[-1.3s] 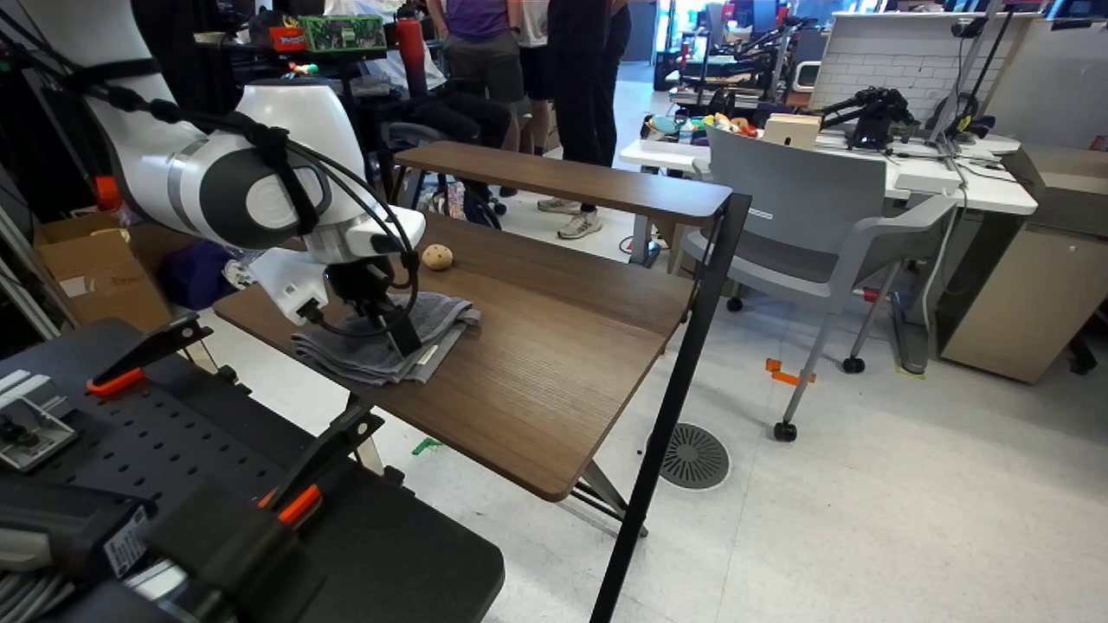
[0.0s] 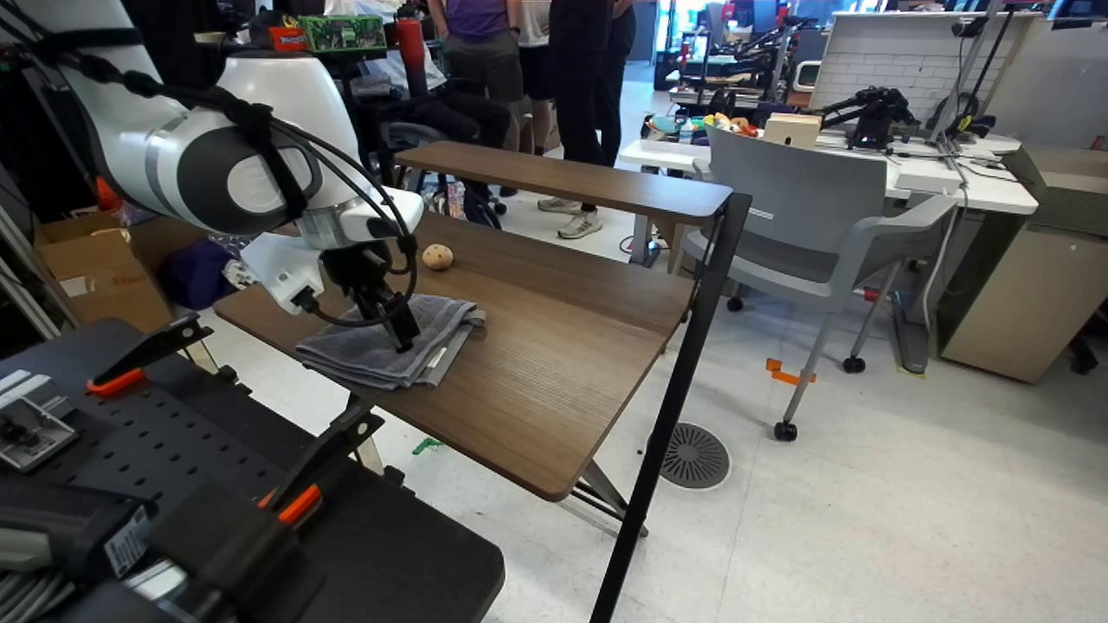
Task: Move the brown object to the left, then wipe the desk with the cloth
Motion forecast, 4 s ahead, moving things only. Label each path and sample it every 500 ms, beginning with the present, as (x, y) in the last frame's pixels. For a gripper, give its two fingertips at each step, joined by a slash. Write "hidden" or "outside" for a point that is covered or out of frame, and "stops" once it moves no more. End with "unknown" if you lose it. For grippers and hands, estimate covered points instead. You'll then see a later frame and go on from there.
gray folded cloth: (391, 339) (369, 328) (343, 315) (347, 282) (390, 294) (452, 324) (536, 370) (524, 358) (500, 355)
gripper: (406, 350)/(376, 323) (398, 344)/(367, 316) (365, 337)/(334, 307) (357, 294)/(329, 260) (388, 299)/(362, 266) (473, 349)/(444, 317) (556, 391)/(527, 362) (533, 371)/(506, 341) (494, 351)/(462, 314)

